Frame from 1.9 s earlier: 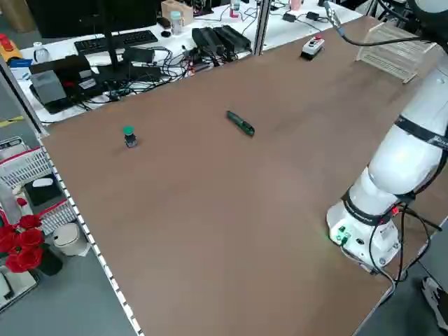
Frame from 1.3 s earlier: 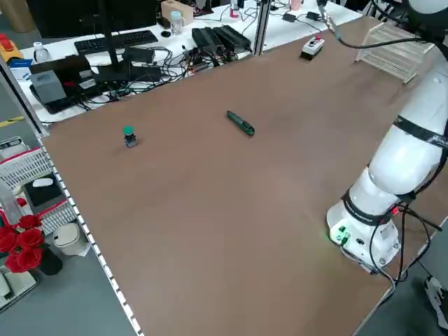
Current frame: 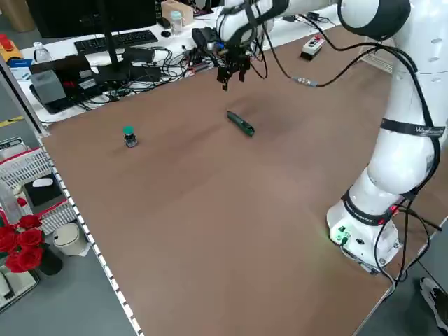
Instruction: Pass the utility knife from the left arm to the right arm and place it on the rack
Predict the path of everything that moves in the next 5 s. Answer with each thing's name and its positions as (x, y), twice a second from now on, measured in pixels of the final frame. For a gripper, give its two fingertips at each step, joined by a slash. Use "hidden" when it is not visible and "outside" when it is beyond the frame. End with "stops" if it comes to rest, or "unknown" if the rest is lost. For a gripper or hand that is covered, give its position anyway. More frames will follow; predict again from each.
green utility knife: (240, 123) (240, 123) (240, 123) (240, 123) (240, 123) (240, 123) (240, 123) (240, 122) (248, 110) (265, 82) (282, 54)
left gripper: (225, 90)/(242, 81) (224, 107)/(239, 99) (224, 117)/(238, 111) (227, 119)/(240, 112) (230, 120)/(241, 114) (231, 121)/(241, 116) (233, 122)/(240, 117) (232, 122)/(238, 117) (239, 111)/(244, 106) (256, 85)/(261, 80) (274, 58)/(277, 54)

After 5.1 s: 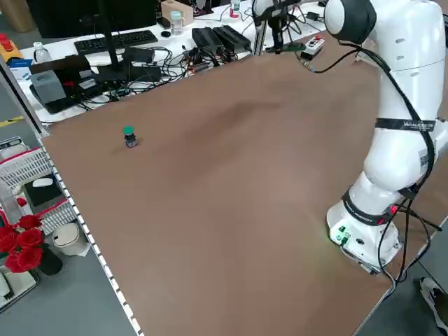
green utility knife: (286, 48) (301, 34) (317, 19) (323, 15) (327, 14) (332, 13) stops
left gripper: (277, 53)/(281, 49) (293, 39)/(297, 35) (310, 25)/(313, 20) (316, 21)/(319, 17) (320, 20)/(323, 16) (324, 20)/(327, 16) (324, 20)/(327, 15) (324, 20)/(327, 15) (324, 20)/(327, 15) (324, 18)/(328, 14) (323, 15)/(330, 11)

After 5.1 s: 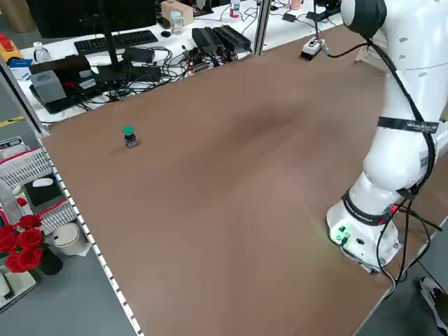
green utility knife: (332, 12) (338, 7) hidden hidden hidden (396, 31) (396, 32) (396, 34) (395, 35) (394, 37) (393, 39)
left gripper: (323, 15)/(330, 10) (306, 7)/(323, 6) (287, 12)/(301, 8) (268, 21)/(274, 11) (261, 16)/(270, 7) (253, 10)/(265, 4) (253, 11)/(268, 5) (253, 14)/(271, 9) (254, 14)/(274, 9) stops
right gripper: (341, 10)/(339, 6) (347, 5)/(345, 2) outside outside outside (404, 32)/(401, 27) (404, 33)/(401, 29) (404, 36)/(402, 31) (404, 38)/(401, 34) (404, 40)/(400, 36) (404, 43)/(398, 39)

